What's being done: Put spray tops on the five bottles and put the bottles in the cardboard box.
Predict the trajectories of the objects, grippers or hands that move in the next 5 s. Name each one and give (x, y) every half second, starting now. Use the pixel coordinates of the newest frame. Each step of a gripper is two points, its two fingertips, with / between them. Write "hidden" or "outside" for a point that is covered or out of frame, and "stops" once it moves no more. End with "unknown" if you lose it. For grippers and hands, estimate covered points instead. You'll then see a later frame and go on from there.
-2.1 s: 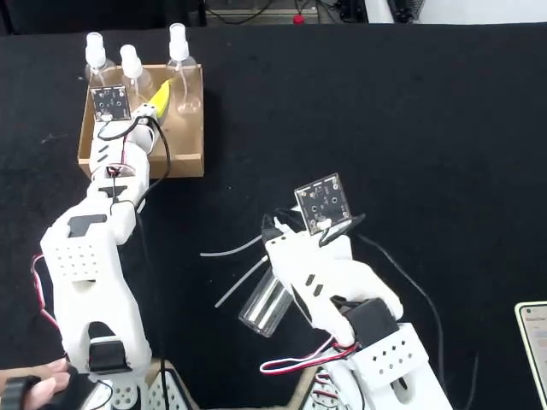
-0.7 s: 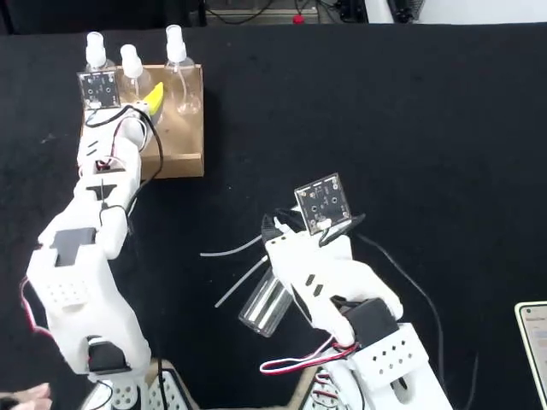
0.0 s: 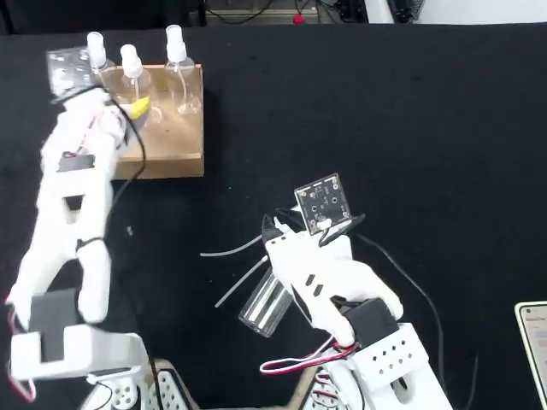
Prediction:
clear plastic bottle: (276, 292) (276, 292) (276, 292) (276, 292) (265, 293) (211, 295) (158, 297) (115, 299) stops
white spray top with tube: (265, 261) (265, 261) (265, 261) (265, 261) (265, 260) (262, 256) (260, 252) stops
left gripper: (84, 92)/(149, 98) (38, 141)/(97, 149) (176, 233)/(231, 255) (238, 271)/(291, 298) (250, 270)/(297, 292) (195, 272)/(241, 290) (140, 275)/(185, 288) (96, 279)/(143, 288) (97, 279)/(155, 293) (99, 268)/(156, 282) (105, 274)/(149, 300)
right gripper: (265, 214)/(277, 209) (265, 214)/(277, 209) (319, 208)/(331, 204) (361, 237)/(373, 235) (357, 239)/(369, 238) stops

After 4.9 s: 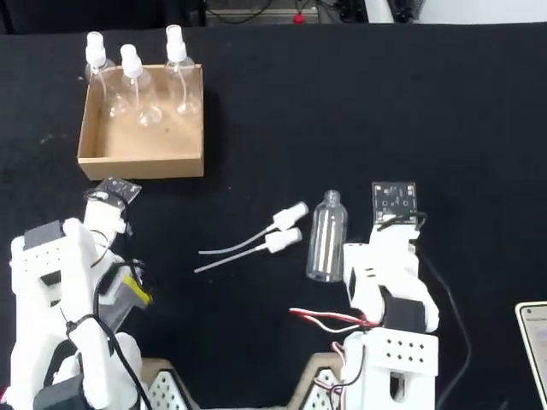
clear plastic bottle: (114, 304) (112, 293) (117, 273) (139, 257) (144, 252) (144, 251) (144, 252) (144, 252) (144, 253) (144, 253) (153, 252)
white spray top with tube: (263, 229) (263, 229) (263, 229) (263, 229) (263, 229) (263, 229) (262, 229) (261, 228) (253, 222) (234, 192) (228, 137)
left gripper: (104, 275)/(151, 302) (102, 269)/(140, 286) (99, 253)/(141, 261) (116, 232)/(166, 232) (120, 226)/(170, 224) (120, 224)/(170, 222) (120, 225)/(170, 222) (120, 226)/(170, 223) (121, 226)/(170, 224) (121, 226)/(170, 224) (133, 223)/(182, 224)
right gripper: (356, 242)/(368, 240) (354, 242)/(366, 241) (332, 231)/(346, 229) (278, 205)/(298, 202) (268, 204)/(298, 201) (274, 221)/(304, 211) (275, 222)/(300, 216) (275, 219)/(294, 221) (263, 204)/(280, 207) (232, 166)/(255, 164) (217, 118)/(247, 113)

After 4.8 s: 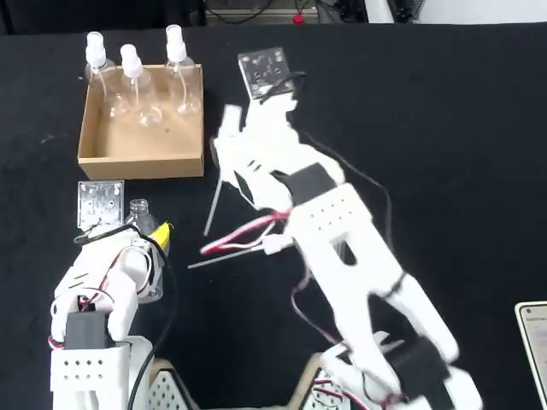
clear plastic bottle: (144, 253) (167, 250) (197, 249) (195, 246) (197, 248) (198, 246) (198, 246) (199, 247) (199, 248) (195, 245) (170, 231)
white spray top with tube: (223, 159) (234, 104) (267, 107) (243, 137) (246, 120) (242, 131) (223, 163) (216, 188) (211, 209) (206, 210) (177, 193)
left gripper: (121, 226)/(170, 224) (151, 217)/(199, 225) (188, 217)/(233, 235) (186, 211)/(232, 230) (190, 213)/(234, 231) (191, 211)/(235, 229) (191, 211)/(236, 229) (192, 211)/(236, 231) (194, 212)/(236, 233) (189, 211)/(232, 230) (158, 198)/(205, 209)
right gripper: (213, 139)/(239, 135) (224, 87)/(259, 80) (257, 90)/(295, 82) (233, 122)/(270, 111) (235, 101)/(274, 89) (232, 114)/(268, 101) (209, 153)/(242, 137) (203, 179)/(235, 162) (199, 203)/(229, 185) (202, 215)/(232, 191) (223, 207)/(246, 186)

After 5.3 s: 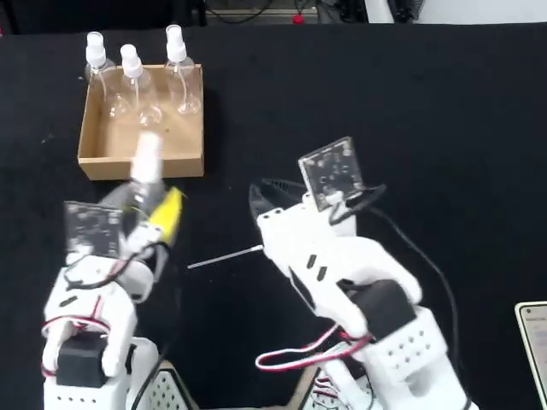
clear plastic bottle: (144, 215) (96, 167) (85, 138) (80, 123) (81, 120) (82, 120) (82, 124) (83, 125) (90, 127) (97, 129) (97, 128)
white spray top with tube: (146, 178) (91, 127) (79, 100) (73, 88) (74, 86) (72, 86) (72, 92) (75, 93) (82, 97) (89, 100) (90, 100)
left gripper: (126, 184)/(178, 188) (73, 135)/(125, 129) (63, 110)/(111, 103) (58, 100)/(103, 92) (58, 98)/(102, 90) (58, 97)/(101, 87) (59, 101)/(100, 90) (61, 104)/(102, 93) (68, 108)/(108, 98) (76, 112)/(116, 102) (77, 112)/(117, 101)
right gripper: (252, 184)/(263, 179) (247, 200)/(257, 195) (246, 202)/(256, 198) stops

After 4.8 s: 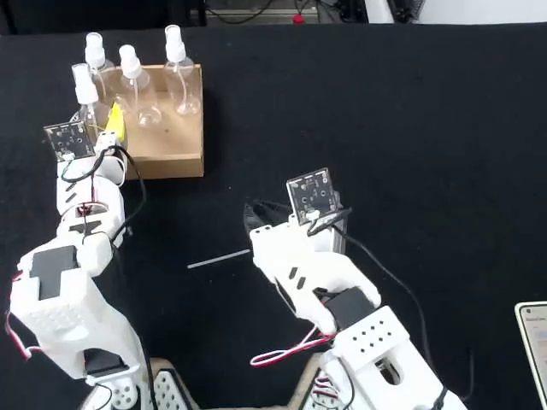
white spray top with tube: (89, 100) (91, 99) (93, 104) (91, 111) (93, 115) stops
left gripper: (76, 112)/(116, 102) (77, 112)/(119, 101) (78, 115)/(122, 105) (76, 120)/(119, 109) (77, 123)/(120, 114) (78, 125)/(127, 116) (75, 130)/(133, 121) (66, 134)/(121, 120) (75, 166)/(137, 168) (104, 211)/(168, 217) (144, 222)/(207, 232)
right gripper: (247, 204)/(256, 200) (247, 204)/(256, 200) (247, 204)/(256, 200) (247, 204)/(256, 200) (247, 204)/(256, 200) (247, 204)/(256, 200) (247, 204)/(256, 200) (247, 204)/(256, 200) (266, 206)/(277, 202) (280, 207)/(292, 205) (325, 185)/(342, 185)

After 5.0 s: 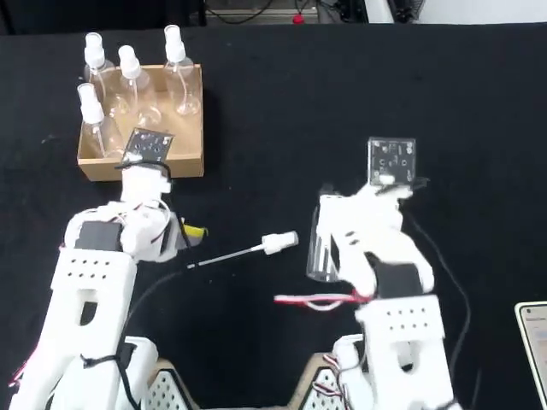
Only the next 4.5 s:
clear plastic bottle: (327, 238) (327, 238) (328, 252) (314, 262) (306, 267) (306, 267) (292, 267) (226, 266) (199, 261) (204, 264)
left gripper: (144, 222)/(207, 232) (75, 266)/(134, 260) (104, 275)/(164, 279) (111, 274)/(170, 281) (123, 273)/(179, 285) (127, 273)/(182, 286) (116, 273)/(174, 283) (113, 273)/(171, 282) (107, 252)/(159, 271) (174, 242)/(174, 295)
right gripper: (325, 185)/(342, 185) (325, 198)/(356, 198) (324, 213)/(352, 213) (326, 203)/(352, 201) (330, 208)/(353, 202) (334, 251)/(332, 228) (323, 267)/(316, 243) (259, 277)/(259, 254) (231, 278)/(238, 252) (346, 239)/(363, 217)

